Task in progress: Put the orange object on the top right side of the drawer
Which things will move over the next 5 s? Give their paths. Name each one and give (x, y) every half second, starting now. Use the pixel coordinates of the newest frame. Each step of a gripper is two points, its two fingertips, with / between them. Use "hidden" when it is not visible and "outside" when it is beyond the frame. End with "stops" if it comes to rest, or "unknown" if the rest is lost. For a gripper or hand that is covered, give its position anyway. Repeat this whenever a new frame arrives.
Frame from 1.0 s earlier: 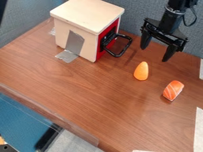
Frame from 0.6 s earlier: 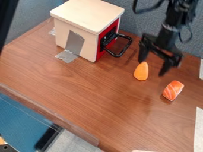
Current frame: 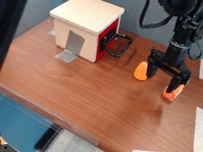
orange salmon sushi toy: (173, 90) (173, 90) (174, 90) (178, 90) (186, 89) (171, 45) (135, 18) (125, 15) (116, 12) (108, 9) (103, 9)
black robot gripper: (149, 77)/(168, 92) (157, 81)/(176, 96) (166, 77)/(186, 92) (168, 85)/(186, 98) (178, 85)/(192, 96) (163, 43)/(177, 51) (128, 17)/(142, 23) (118, 14)/(133, 20) (109, 11)/(123, 17) (100, 9)/(115, 14) (94, 7)/(111, 13)

